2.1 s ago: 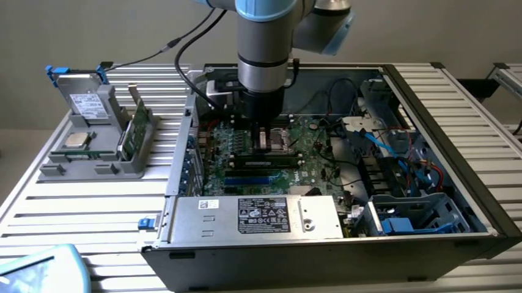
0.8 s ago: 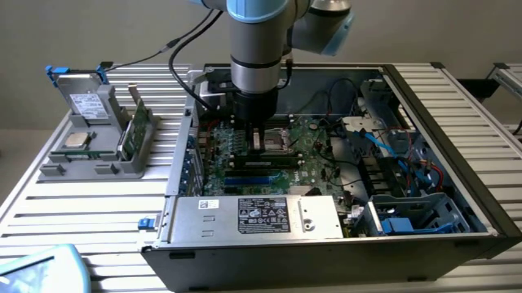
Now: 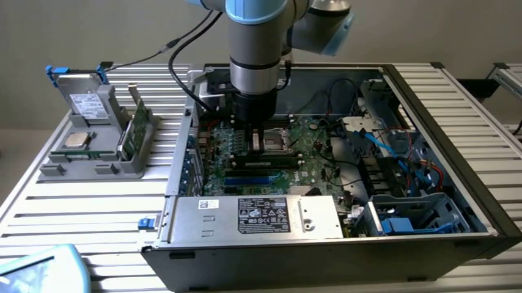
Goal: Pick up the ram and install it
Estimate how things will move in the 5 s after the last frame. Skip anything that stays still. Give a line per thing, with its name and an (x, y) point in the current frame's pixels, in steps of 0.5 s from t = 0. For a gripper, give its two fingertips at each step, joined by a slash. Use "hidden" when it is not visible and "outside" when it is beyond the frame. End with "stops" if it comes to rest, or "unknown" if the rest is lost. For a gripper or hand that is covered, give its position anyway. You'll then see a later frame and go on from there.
gripper: (252, 158)/(252, 159) (252, 156)/(252, 156) (254, 154)/(254, 154) (259, 153)/(259, 153) (264, 152)/(264, 153) (270, 152)/(270, 152) stops

